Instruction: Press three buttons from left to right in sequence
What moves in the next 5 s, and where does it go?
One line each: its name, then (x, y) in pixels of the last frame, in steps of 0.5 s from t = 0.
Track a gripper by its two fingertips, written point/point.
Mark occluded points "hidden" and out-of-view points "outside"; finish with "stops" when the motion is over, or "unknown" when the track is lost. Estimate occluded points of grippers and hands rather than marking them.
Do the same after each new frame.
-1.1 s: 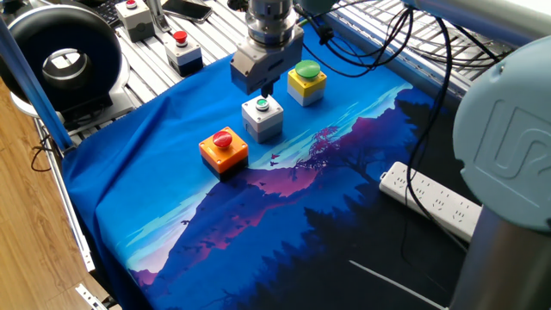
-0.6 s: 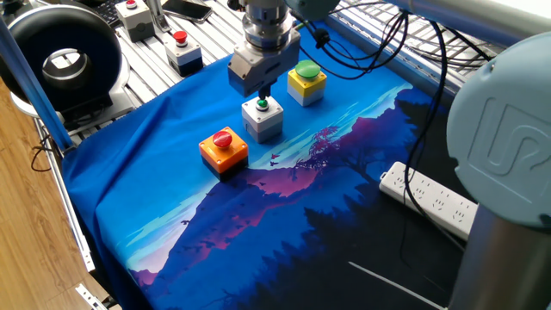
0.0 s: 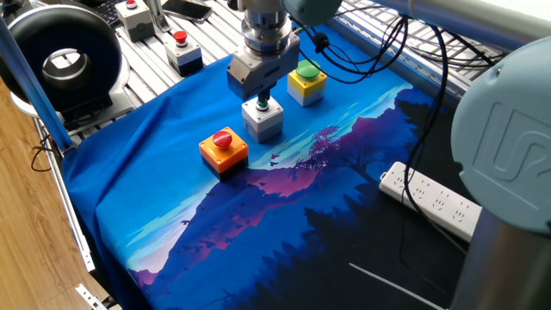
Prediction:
gripper: (263, 99)/(265, 98) (263, 101)/(265, 99) (263, 103)/(265, 101) (262, 103)/(265, 102) (265, 98)/(267, 97) (266, 96)/(269, 94) (259, 104)/(262, 103) (255, 108)/(258, 106) (251, 111)/(253, 109) (226, 127)/(228, 125) (216, 131)/(219, 130)

